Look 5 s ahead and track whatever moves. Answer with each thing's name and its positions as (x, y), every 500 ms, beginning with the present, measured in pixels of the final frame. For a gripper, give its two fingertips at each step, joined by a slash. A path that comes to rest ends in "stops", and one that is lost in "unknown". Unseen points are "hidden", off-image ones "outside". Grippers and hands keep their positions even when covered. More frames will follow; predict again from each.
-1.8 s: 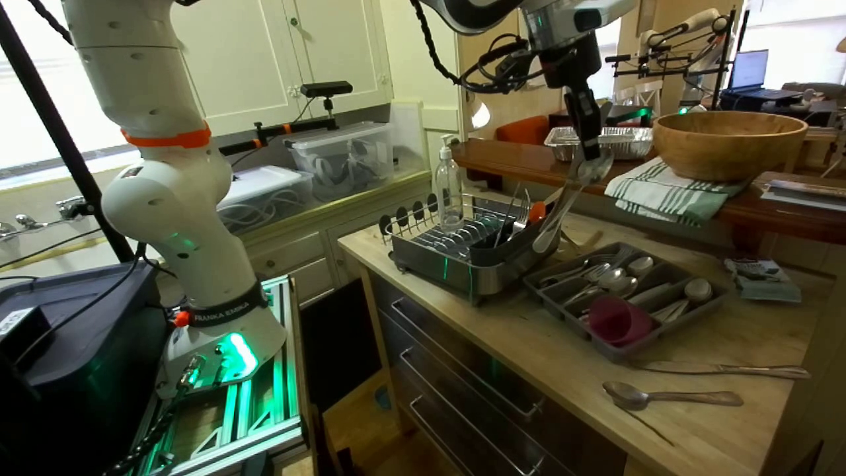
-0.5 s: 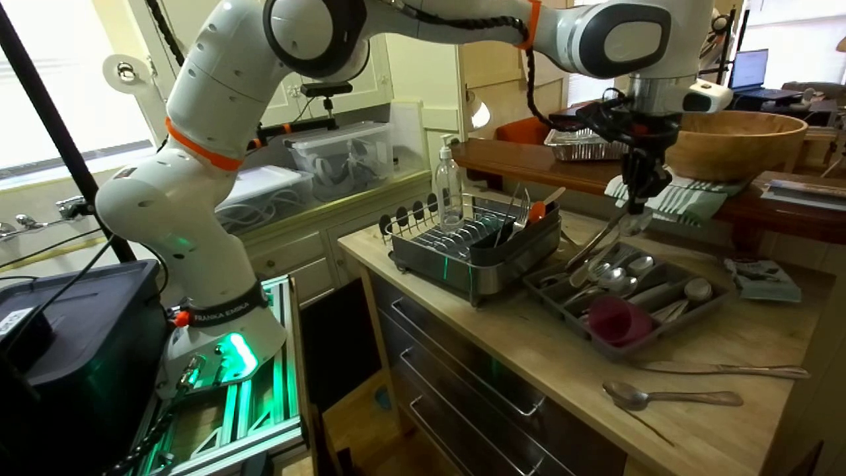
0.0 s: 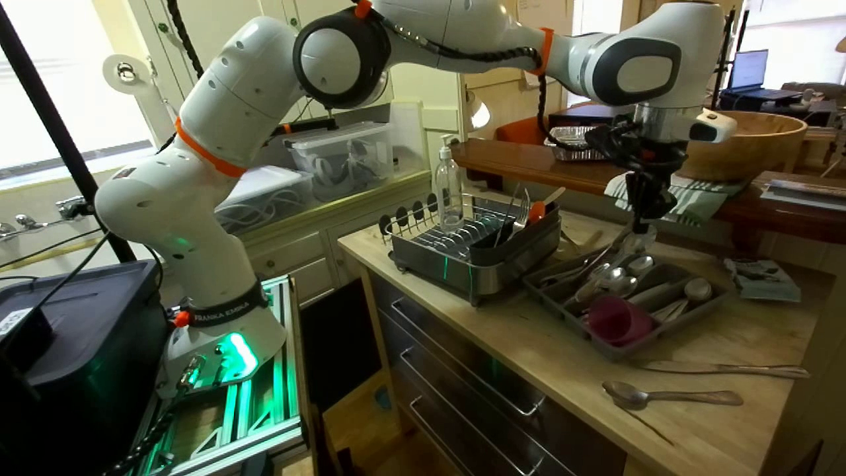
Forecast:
metal cutlery: (612, 260) (607, 264) (602, 272) (598, 280) stops
gripper: (640, 234)/(639, 233) (635, 235)/(633, 233) (632, 248)/(631, 247) (610, 255)/(597, 242) (652, 220)/(626, 208) (656, 248)/(614, 234) (641, 280)/(599, 262) (654, 302)/(613, 284) (673, 324)/(631, 303) (653, 318)/(623, 301) (651, 317)/(621, 299)

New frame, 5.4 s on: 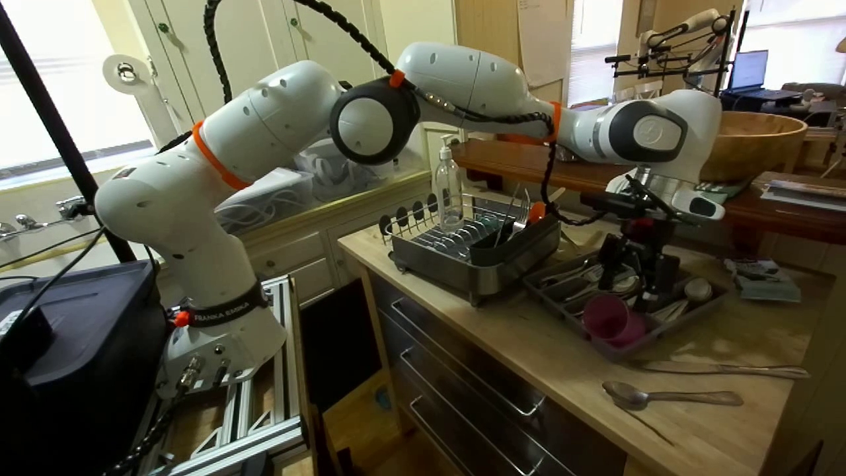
pink plastic cup: (613, 320) (609, 319) (608, 317) (621, 301) (660, 209) (636, 132) (615, 109) (617, 110) (594, 95) (565, 99) (533, 108)
gripper: (639, 312)/(605, 292) (631, 326)/(601, 304) (616, 345)/(592, 323) (630, 329)/(608, 313) (688, 222)/(658, 220) (654, 137)/(632, 145) (633, 119)/(616, 128) (634, 119)/(617, 129) (616, 107)/(604, 116) (547, 97)/(546, 105) (514, 116)/(512, 123)

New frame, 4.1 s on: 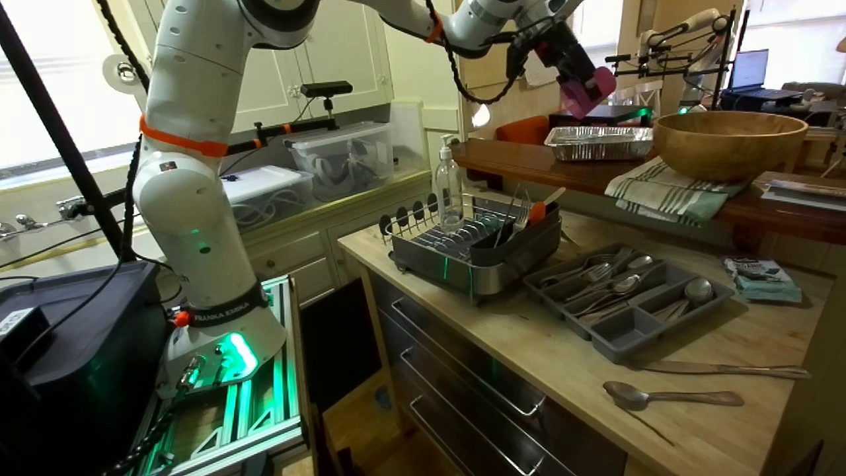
pink plastic cup: (588, 91) (556, 101) (525, 111) (496, 111) (465, 102) (453, 111) (467, 114) (472, 109) (475, 105) (469, 108) (459, 114)
gripper: (600, 99)/(592, 109) (531, 102)/(531, 109) (512, 126)/(510, 131) (513, 117)/(510, 122) (471, 102)/(473, 108) (453, 116)/(462, 125) (484, 114)/(490, 127) (492, 100)/(499, 112) (479, 106)/(488, 115) (477, 105)/(486, 114) (461, 113)/(472, 121)

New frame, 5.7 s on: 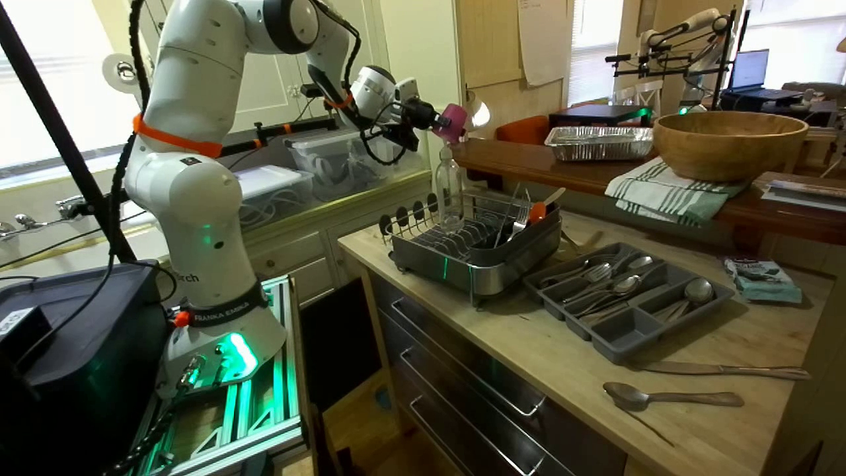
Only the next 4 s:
pink plastic cup: (449, 123) (430, 128) (428, 139) (439, 142) (466, 133) (476, 140) (476, 155) (476, 170) (476, 184)
clear pump bottle: (449, 188) (443, 189) (441, 193) (435, 197) (426, 205) (422, 229) stops
gripper: (451, 122)/(465, 131) (430, 128)/(446, 136) (421, 142)/(439, 150) (430, 146)/(450, 155) (469, 131)/(486, 142) (480, 140)/(490, 148) (497, 145)/(500, 151) (489, 172)/(494, 173) (480, 194)/(489, 187)

